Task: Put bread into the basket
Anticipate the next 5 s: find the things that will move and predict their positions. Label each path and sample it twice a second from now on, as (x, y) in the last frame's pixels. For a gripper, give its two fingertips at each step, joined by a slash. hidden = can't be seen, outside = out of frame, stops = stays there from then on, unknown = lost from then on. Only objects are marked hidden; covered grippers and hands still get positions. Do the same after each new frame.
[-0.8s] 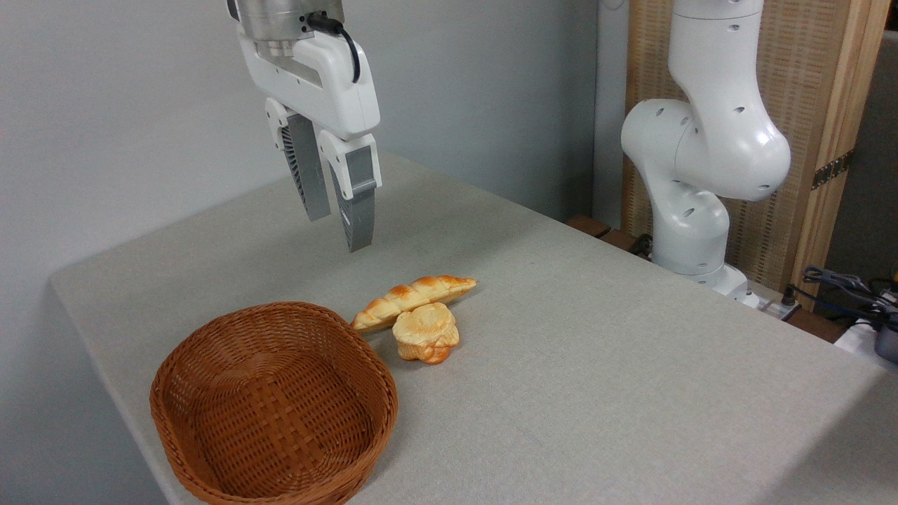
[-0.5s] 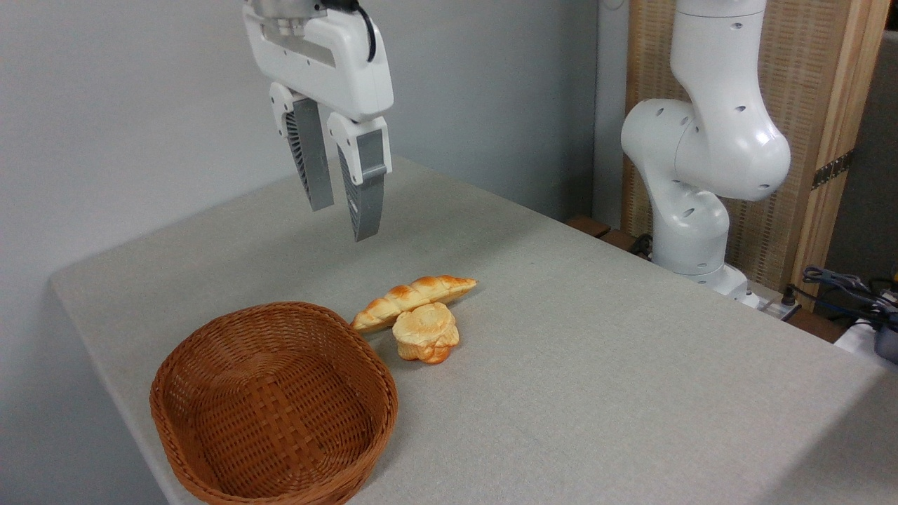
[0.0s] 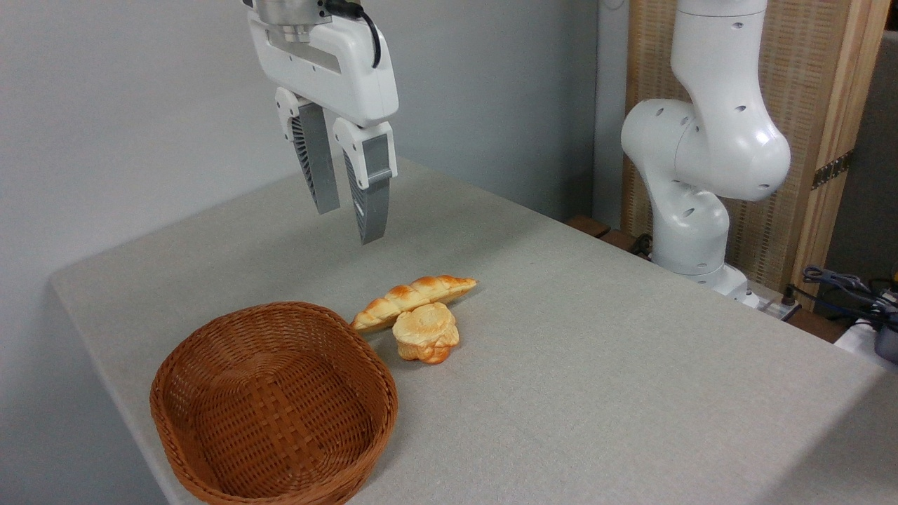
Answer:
long braided bread: (414, 302) (414, 302) (414, 302) (414, 302) (414, 304) (415, 306) (392, 287) (343, 275) (267, 333) (269, 360) (285, 398)
robot gripper: (328, 210)/(373, 240) (362, 206)/(404, 236) (380, 248)/(410, 278) (397, 283)/(416, 314) (407, 293)/(418, 322) (410, 302)/(417, 319) (387, 279)/(394, 296) (340, 263)/(347, 280) (265, 322)/(275, 339) (255, 325)/(271, 349) (243, 303)/(272, 345)

